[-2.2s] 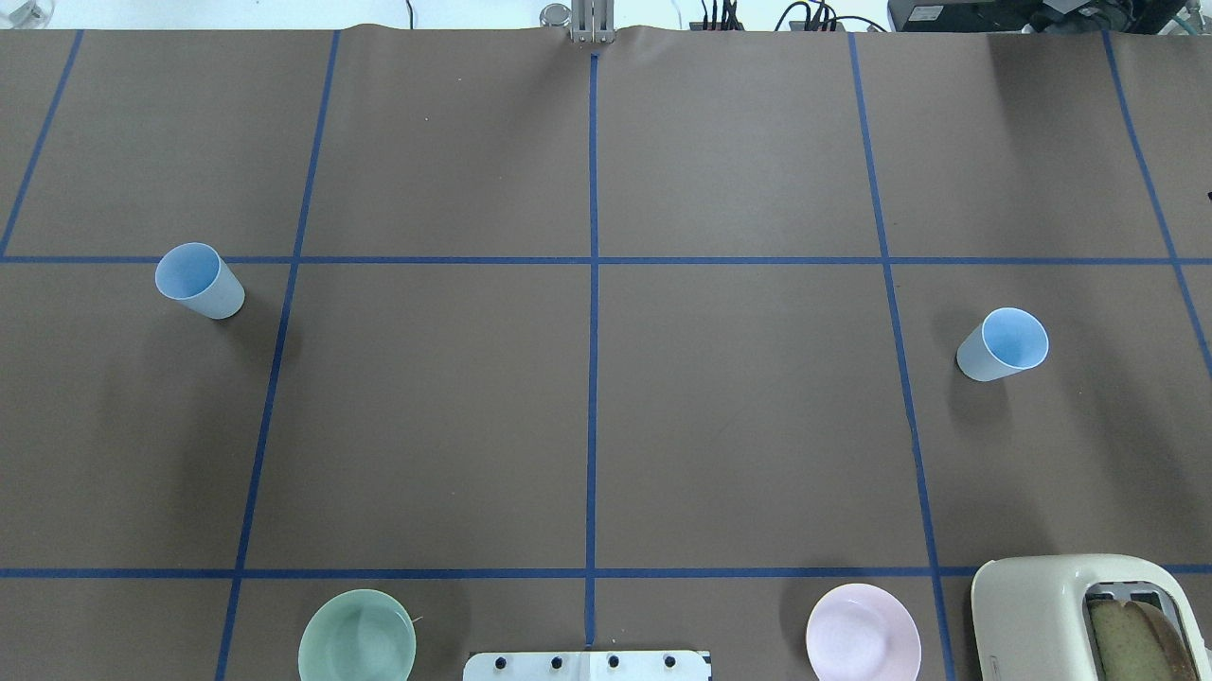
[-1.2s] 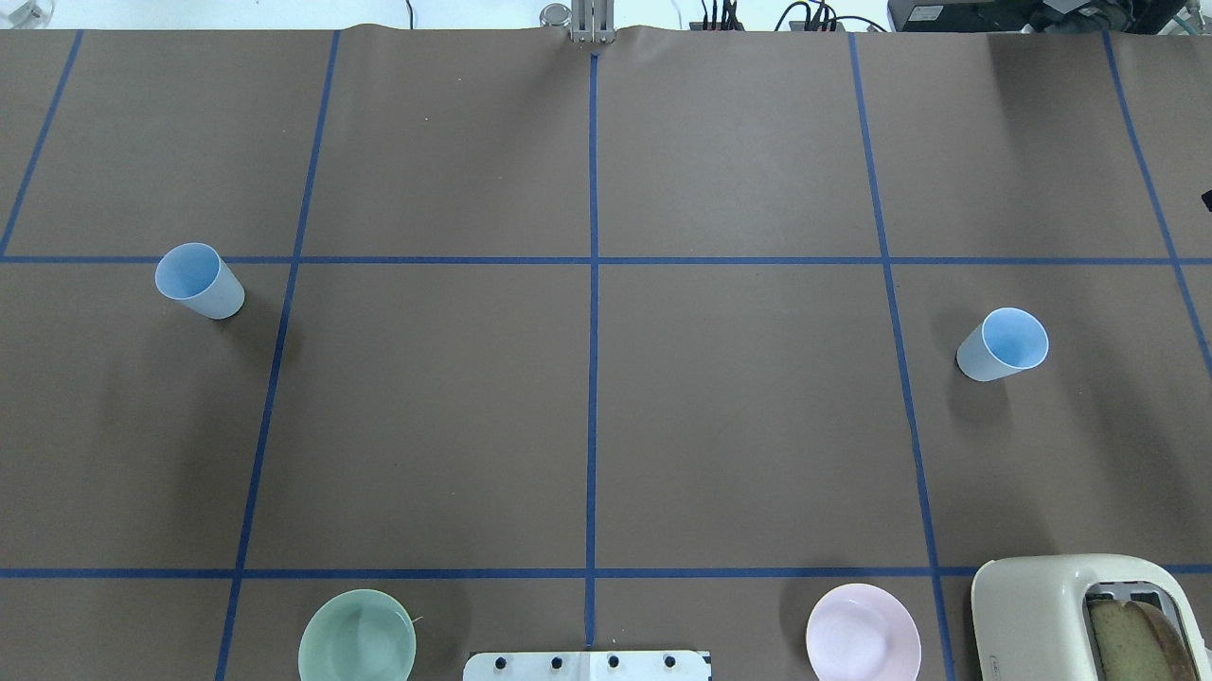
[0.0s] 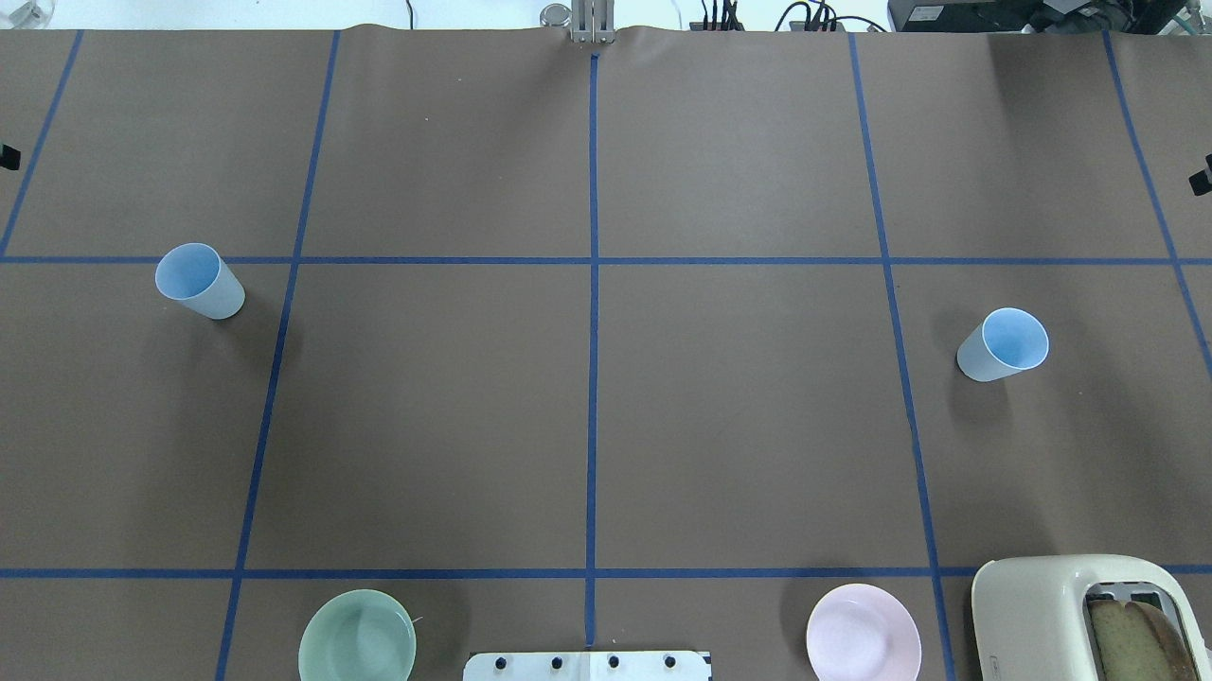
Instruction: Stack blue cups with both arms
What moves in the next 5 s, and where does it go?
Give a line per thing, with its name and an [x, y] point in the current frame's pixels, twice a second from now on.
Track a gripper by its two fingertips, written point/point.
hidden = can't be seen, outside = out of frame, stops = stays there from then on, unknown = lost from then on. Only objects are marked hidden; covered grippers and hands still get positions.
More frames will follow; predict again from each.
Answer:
light blue cup: [199, 280] [199, 280] [199, 280] [199, 280] [197, 281] [195, 283] [194, 284] [206, 287] [254, 256] [332, 243] [414, 269]
robot's left gripper: outside/[12, 162] [61, 203]/[134, 201] [118, 250]/[188, 253] [121, 271]/[190, 276] [126, 276]/[187, 281] [143, 280]/[178, 283] [160, 283]/[164, 283] [174, 283]/[178, 283] [216, 250]/[219, 250] [300, 243]/[303, 242] [383, 269]/[386, 268]
robot's right gripper: [1197, 186]/outside [1196, 188]/outside [1196, 189]/outside [1196, 189]/outside [1196, 188]/outside [1195, 186]/outside [1194, 185]/outside [1193, 185]/outside [1185, 202]/outside [1097, 241]/[1166, 237] [1058, 286]/[1126, 280]

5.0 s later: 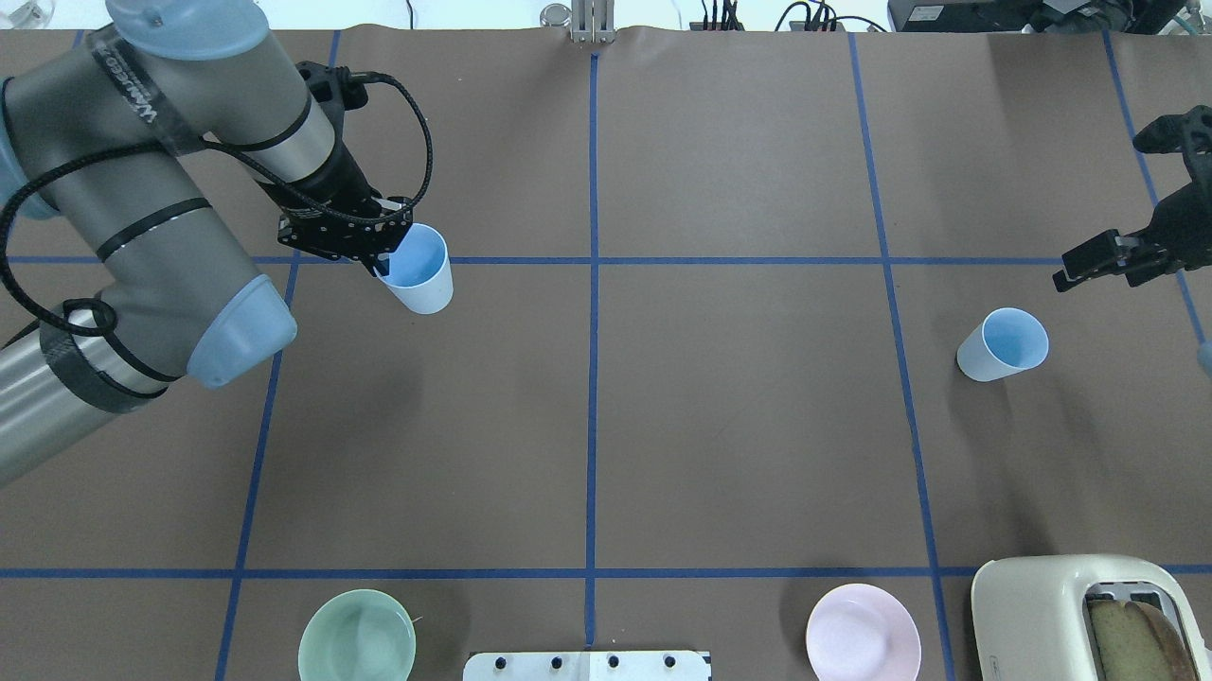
light blue cup: [413, 269] [471, 291] [503, 297] [512, 295] [528, 304] [544, 312] [564, 321] [584, 332] [589, 343] [594, 354] [595, 358]
light blue cup: [1002, 344] [1002, 344] [1002, 344] [1002, 344] [993, 330] [985, 316] [967, 289] [938, 247] [933, 243] [927, 239] [925, 235]
robot's left gripper: [382, 268]/[385, 268] [440, 293]/[443, 293] [468, 297]/[471, 296] [477, 296]/[480, 295] [478, 296]/[481, 296] [493, 312]/[496, 311] [534, 321]/[537, 320] [551, 332]/[554, 332] [556, 347]/[559, 347] [562, 355]/[565, 355] [564, 357]/[567, 357]
robot's right gripper: [1058, 285]/[1126, 280] [1040, 323]/[1106, 315] [1017, 345]/[1082, 333] [1010, 353]/[1067, 341] [1023, 351]/[1038, 348] [1019, 339]/[1022, 338] [992, 284]/[994, 283] [963, 247]/[966, 247] [956, 241]/[959, 241] stops

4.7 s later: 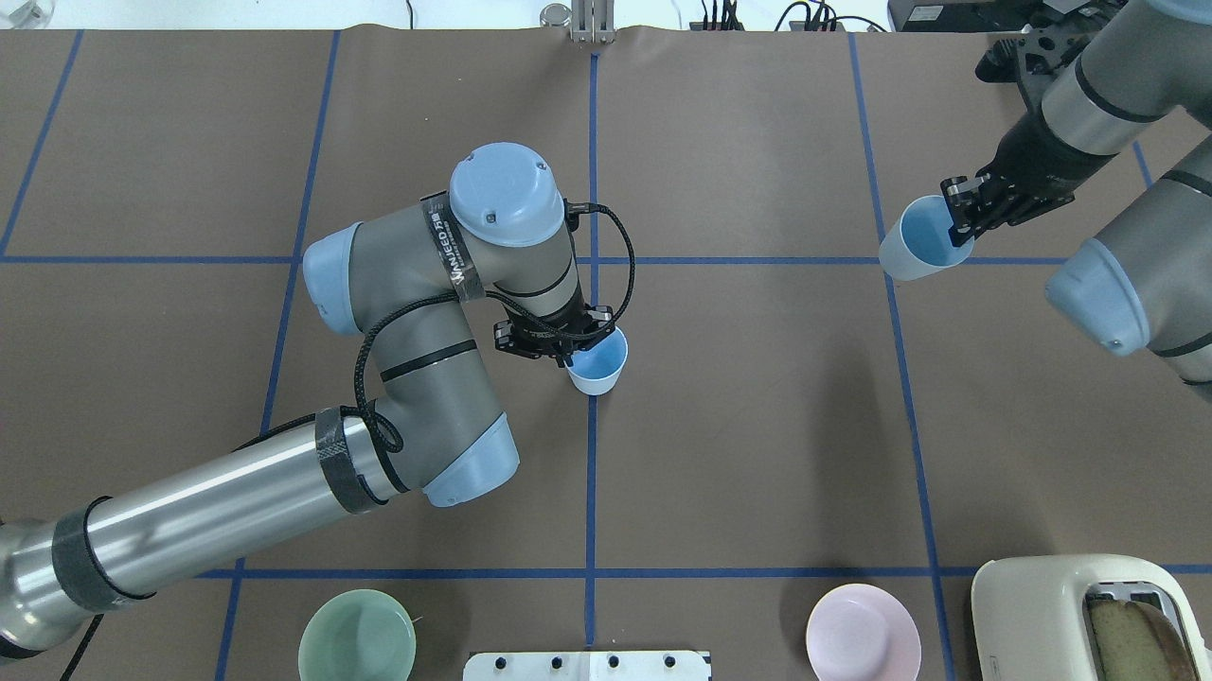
light blue cup: [926, 236] [924, 234] [906, 228] [842, 230] [729, 269] [638, 316] [607, 332] [591, 333] [599, 326] [596, 330] [593, 337]
robot's left gripper: [563, 356]/[566, 356] [563, 358]/[570, 357] [536, 348]/[592, 340] [431, 293]/[505, 283] [285, 251]/[360, 253] [188, 246]/[261, 259] [166, 259]/[237, 274] stops
robot's right gripper: [954, 240]/[957, 240] [952, 238]/[955, 238] [938, 231]/[941, 230] [869, 236]/[872, 236] [759, 276]/[762, 277] [666, 330]/[670, 331] [642, 345]/[645, 346] [626, 340]/[629, 340] [633, 331]/[636, 332] [628, 335]/[631, 335] [626, 344]/[629, 345]

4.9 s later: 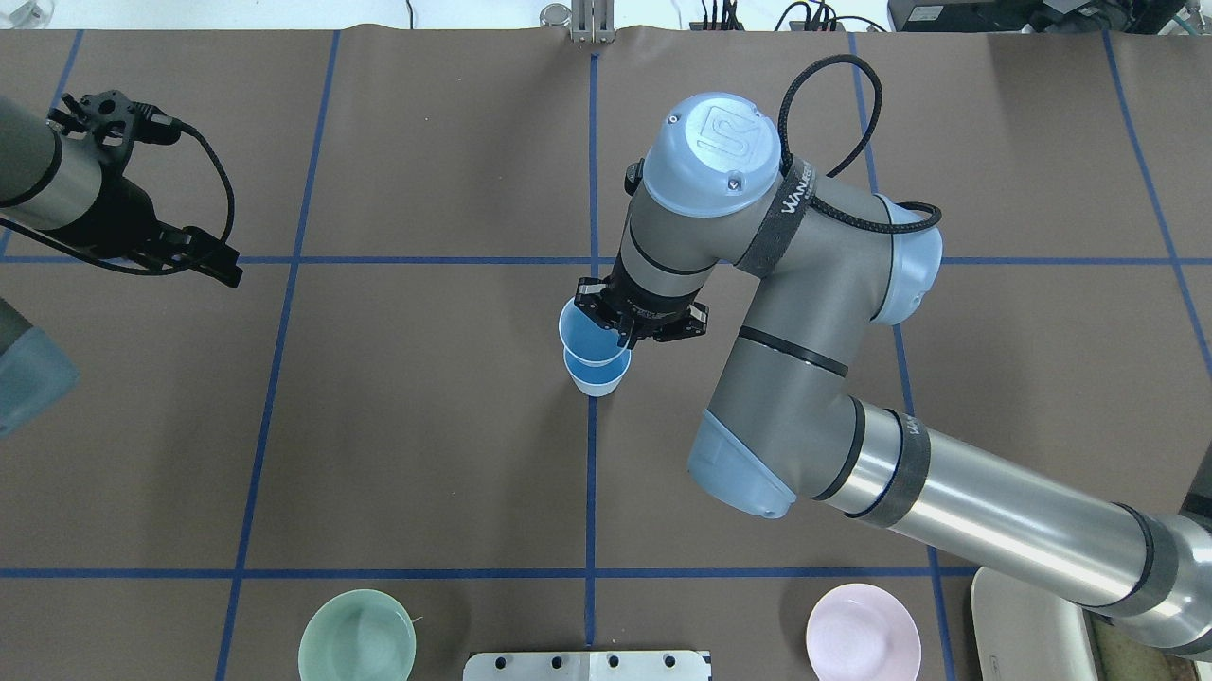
robot's left gripper: [164, 264]/[235, 278] [165, 265]/[236, 279] [166, 266]/[237, 280] [167, 266]/[238, 280] [167, 266]/[238, 280] [169, 264]/[241, 278] [135, 239]/[206, 256] [9, 197]/[80, 220] outside/[3, 203] outside outside
robot's right gripper: [626, 340]/[629, 341] [627, 351]/[630, 351] [628, 352]/[631, 352] [628, 347]/[638, 348] [609, 335]/[666, 346] [626, 281]/[701, 297] [786, 183]/[860, 186] [985, 131]/[1055, 121] [1120, 111]/[1190, 99] [1191, 124]/outside [1201, 128]/outside

